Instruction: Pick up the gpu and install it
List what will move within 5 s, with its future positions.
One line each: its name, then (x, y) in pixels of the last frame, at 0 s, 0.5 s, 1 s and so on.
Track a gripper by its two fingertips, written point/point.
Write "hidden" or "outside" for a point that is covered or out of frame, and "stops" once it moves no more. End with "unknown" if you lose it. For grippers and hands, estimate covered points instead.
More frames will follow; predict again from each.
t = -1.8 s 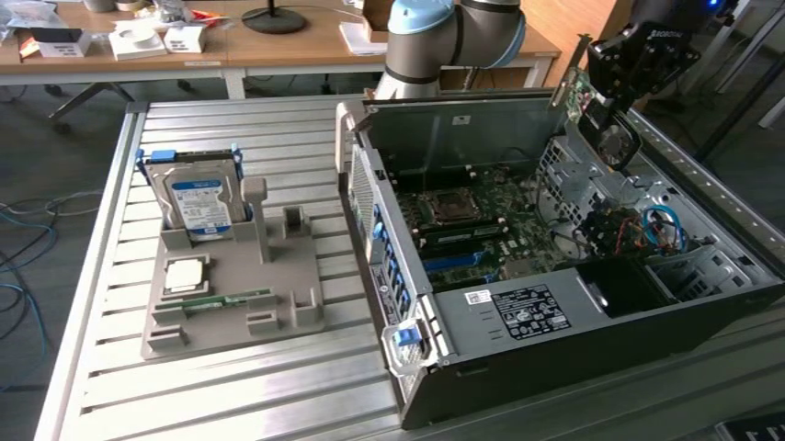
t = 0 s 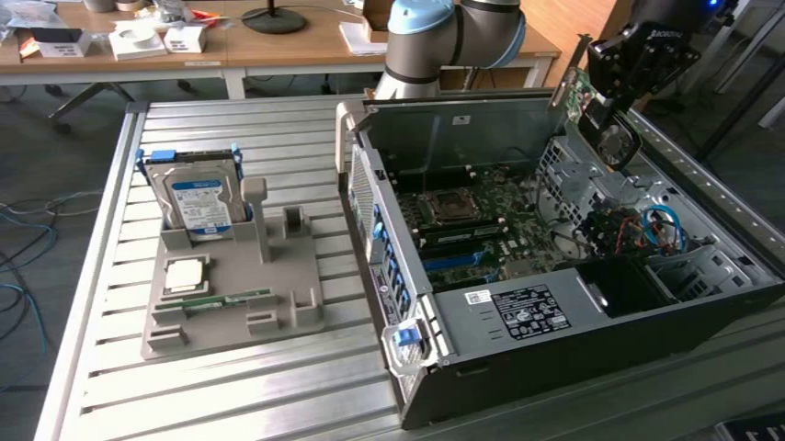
graphics card: (599, 118) (590, 119) (582, 119) (575, 120) (570, 121) (565, 121) (561, 122) stops
gripper: (593, 142)/(582, 142) (589, 142)/(578, 142) (577, 143)/(565, 143) (562, 144)/(551, 144) (554, 144)/(542, 145) (554, 144)/(542, 145) (551, 147)/(539, 147) stops

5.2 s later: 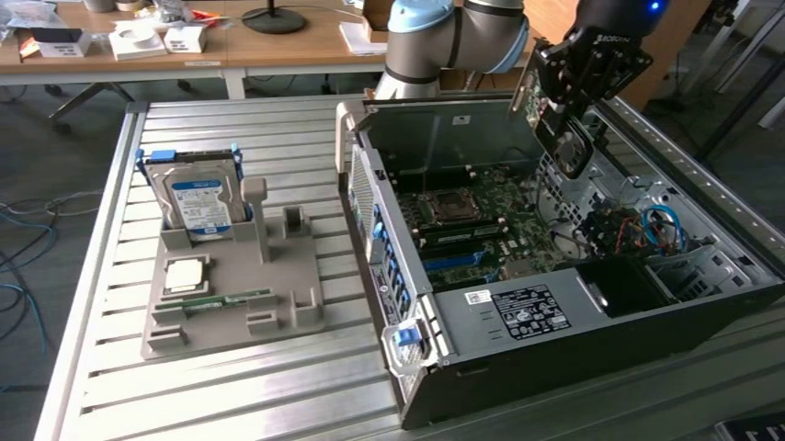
graphics card: (556, 123) (554, 123) (553, 124) (551, 124) (549, 125) (547, 126) (545, 126) (543, 127) stops

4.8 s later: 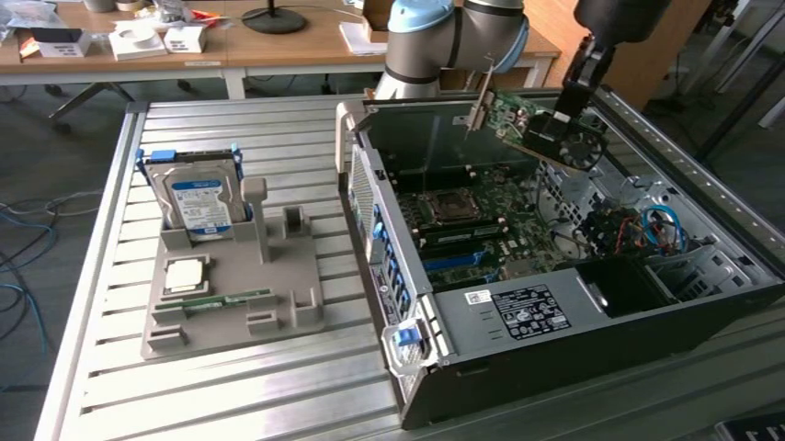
graphics card: (538, 130) (537, 132) (536, 134) (535, 136) (534, 137) (534, 140) (533, 142) stops

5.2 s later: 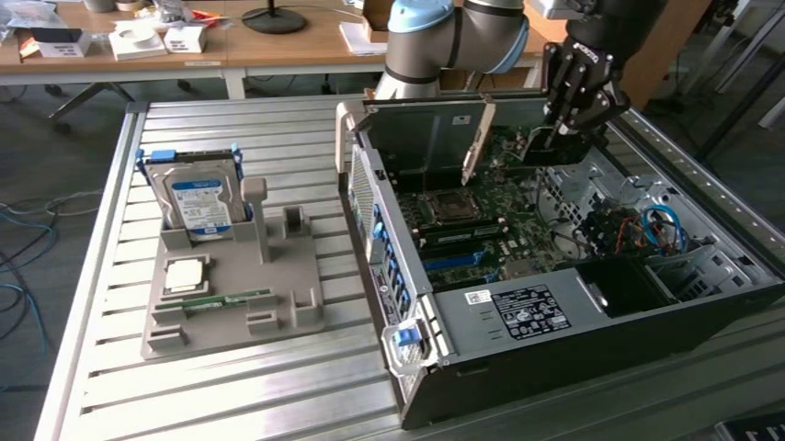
graphics card: (530, 146) (525, 147) (525, 148) (524, 149) (521, 151) (520, 153) (519, 156) (517, 159) (516, 162) (513, 165) (510, 168)
gripper: (525, 158)/(531, 168) (520, 159)/(526, 169) (520, 160)/(526, 170) (519, 160)/(526, 170) (516, 163)/(522, 173) (514, 165)/(520, 175) (513, 167)/(519, 176) (510, 171)/(516, 181) (509, 174)/(515, 184) (503, 175)/(509, 185) (500, 177)/(506, 187)

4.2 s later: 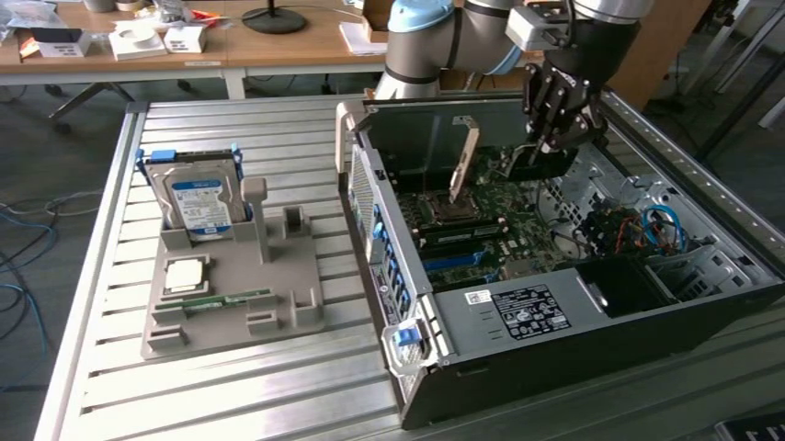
graphics card: (515, 163) (512, 166) (509, 169) (506, 172) (503, 175) (501, 177) (498, 178) (496, 183) (494, 187) stops
gripper: (507, 174)/(513, 184) (500, 175)/(506, 185) (500, 180)/(506, 190) (498, 181)/(503, 191) (495, 184)/(501, 195) (495, 188)/(501, 198) (490, 189)/(496, 199) (487, 194)/(493, 204) (484, 198)/(490, 209) stops

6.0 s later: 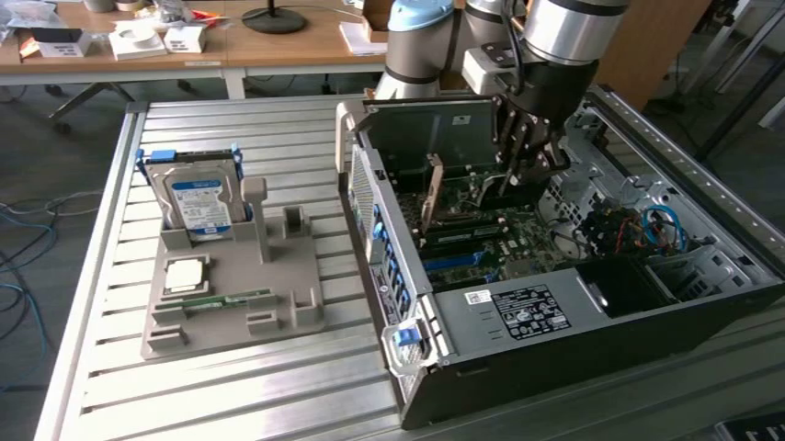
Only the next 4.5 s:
graphics card: (485, 192) (484, 195) (481, 200) (480, 203) (478, 205) (476, 209) stops
gripper: (477, 204)/(483, 214) (476, 206)/(481, 216) (473, 211)/(478, 221) (472, 212)/(477, 222) (469, 216)/(474, 227) (467, 221)/(472, 231) (466, 223)/(471, 233) stops

